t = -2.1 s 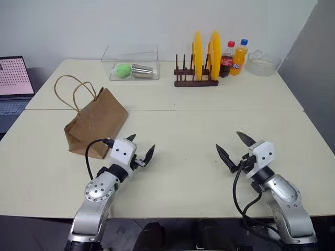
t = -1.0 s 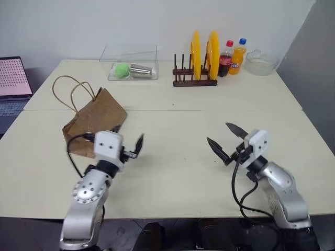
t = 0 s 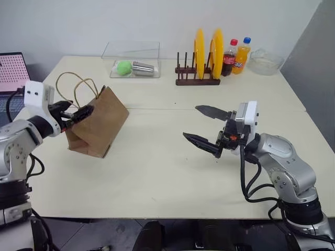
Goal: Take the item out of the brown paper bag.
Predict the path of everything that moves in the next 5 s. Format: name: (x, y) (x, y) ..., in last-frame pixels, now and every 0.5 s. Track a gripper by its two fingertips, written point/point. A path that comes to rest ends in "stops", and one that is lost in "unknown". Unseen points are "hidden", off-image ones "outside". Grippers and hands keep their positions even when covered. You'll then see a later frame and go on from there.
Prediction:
brown paper bag: (96, 122) (96, 122) (96, 121) (109, 109) (139, 97) (166, 102) (180, 103) (180, 108) stops
left gripper: (73, 101)/(94, 107) (79, 92)/(91, 96) (85, 83)/(88, 85) (102, 61)/(104, 63) (143, 50)/(145, 52) (181, 57)/(182, 59) (194, 58)/(195, 60) (196, 66)/(197, 69) (188, 67)/(191, 77) (171, 67)/(179, 90) (154, 86)/(160, 107)
right gripper: (183, 133)/(195, 107) (185, 143)/(192, 113) (186, 151)/(190, 117) (188, 153)/(193, 122) (193, 158)/(203, 131) (199, 161)/(214, 138) (203, 162)/(219, 139) (204, 159)/(221, 137) (204, 154)/(222, 133) (205, 147)/(222, 126) (205, 121)/(220, 104)

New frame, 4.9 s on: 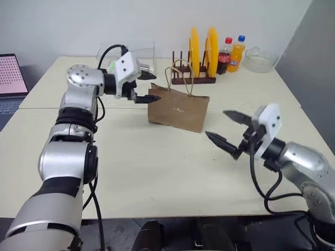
brown paper bag: (178, 109) (178, 109) (178, 109) (171, 116) (167, 138) (169, 142) (169, 142) (171, 137) (173, 129) (172, 126) (173, 126)
left gripper: (157, 77)/(161, 98) (143, 121)/(156, 141) (140, 134)/(154, 152) (140, 143)/(153, 163) (142, 151)/(148, 176) (147, 153)/(144, 182) (161, 153)/(153, 176) (178, 144)/(174, 155) (192, 130)/(192, 132) (195, 119)/(195, 121) (195, 111)/(195, 113)
right gripper: (205, 131)/(222, 111) (205, 81)/(210, 75) (192, 96)/(196, 86) (186, 115)/(190, 109) (188, 142)/(190, 132) (193, 165)/(191, 148) (193, 179)/(194, 159) (193, 183)/(192, 162) (191, 189)/(188, 168) (172, 172)/(168, 155) (163, 167)/(160, 157)

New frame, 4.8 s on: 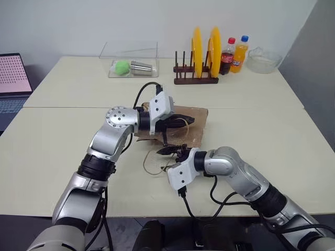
left gripper: (195, 118)/(195, 120) (196, 99)/(196, 101) (195, 90)/(196, 93) (195, 81)/(196, 84) (191, 81)/(192, 84) (191, 79)/(192, 81) (191, 77)/(192, 79) (192, 75)/(192, 77) (189, 77)/(190, 79) (188, 78)/(189, 80) (184, 76)/(184, 78)
right gripper: (161, 168)/(157, 152) (165, 167)/(164, 164) (168, 168)/(166, 163) (170, 170)/(168, 161) (174, 171)/(172, 159) (170, 160)/(168, 147) (166, 148)/(165, 134) (164, 137)/(163, 122) (168, 136)/(167, 122) stops

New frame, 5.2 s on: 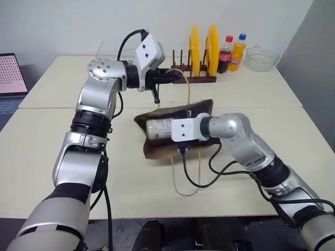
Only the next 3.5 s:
brown paper bag: (175, 130) (175, 127) (176, 127) (176, 127) (176, 127) (176, 125) (174, 123) (172, 118)
white mayonnaise jar: (165, 129) (183, 116) (236, 80) (243, 117) (244, 119) (245, 121) (246, 117) (245, 115)
left gripper: (181, 75)/(182, 77) (179, 75)/(180, 77) (179, 76)/(180, 78) (181, 77)/(182, 79) (181, 77)/(182, 79) (181, 76)/(181, 78) (175, 71)/(178, 80) (170, 64)/(174, 82)
right gripper: (171, 139)/(169, 120) (191, 128)/(192, 106) (232, 96)/(246, 73) (243, 128)/(253, 111) (253, 127)/(264, 108) (267, 125)/(279, 105) (219, 136)/(236, 115) (199, 140)/(219, 120)

